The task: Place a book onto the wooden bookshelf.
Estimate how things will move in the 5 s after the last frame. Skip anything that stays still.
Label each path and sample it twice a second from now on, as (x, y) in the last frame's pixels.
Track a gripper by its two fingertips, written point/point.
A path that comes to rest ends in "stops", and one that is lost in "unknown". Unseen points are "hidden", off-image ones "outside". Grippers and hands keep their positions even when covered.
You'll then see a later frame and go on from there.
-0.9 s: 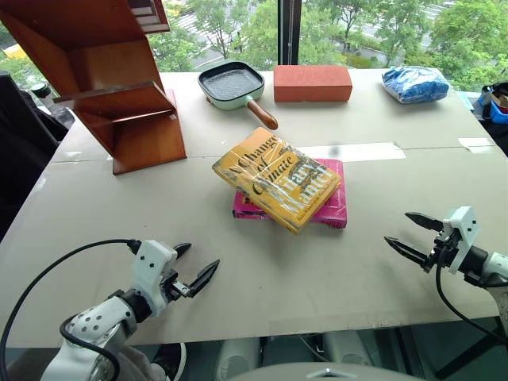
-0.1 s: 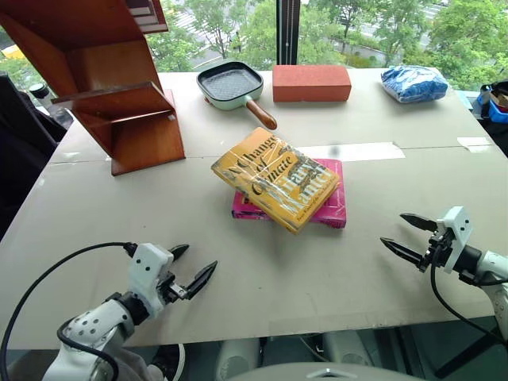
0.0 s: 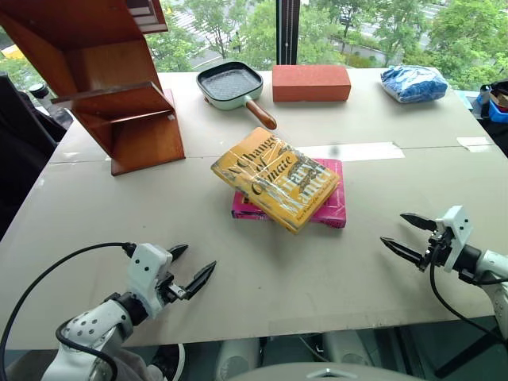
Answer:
yellow hardcover book: (276, 178) (269, 178) (266, 180) (254, 194) (248, 201) (251, 201) (255, 199) (260, 198) (277, 109) (218, 40) (166, 44)
left gripper: (188, 244)/(217, 260) (169, 204)/(194, 231) (166, 194)/(188, 225) (170, 195)/(191, 226) (175, 207)/(195, 235) (196, 218)/(213, 234) (222, 227)/(234, 229) (248, 237)/(256, 225) (248, 166)/(258, 161) (135, 60)/(147, 50) (85, 51)/(97, 36)
right gripper: (399, 214)/(379, 237) (342, 155)/(335, 157) (302, 151)/(300, 153) (284, 165)/(283, 168) (292, 168)/(291, 171) (315, 178)/(311, 195) (341, 191)/(333, 223) (367, 204)/(356, 252) (378, 155)/(363, 196) (365, 97)/(348, 135) (358, 80)/(338, 117)

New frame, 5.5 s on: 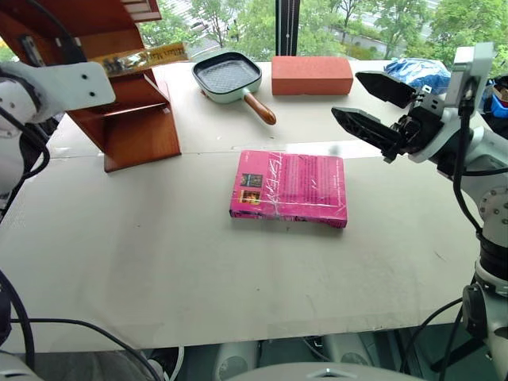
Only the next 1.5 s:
yellow hardcover book: (121, 64) (110, 68) (111, 68) (115, 77)
left gripper: (57, 67)/(69, 49) (40, 83)/(51, 51) (20, 92)/(12, 24) (154, 190)/(172, 185)
right gripper: (355, 74)/(331, 109) (355, 74)/(330, 107) (352, 77)/(329, 108) (385, 168)/(363, 196)

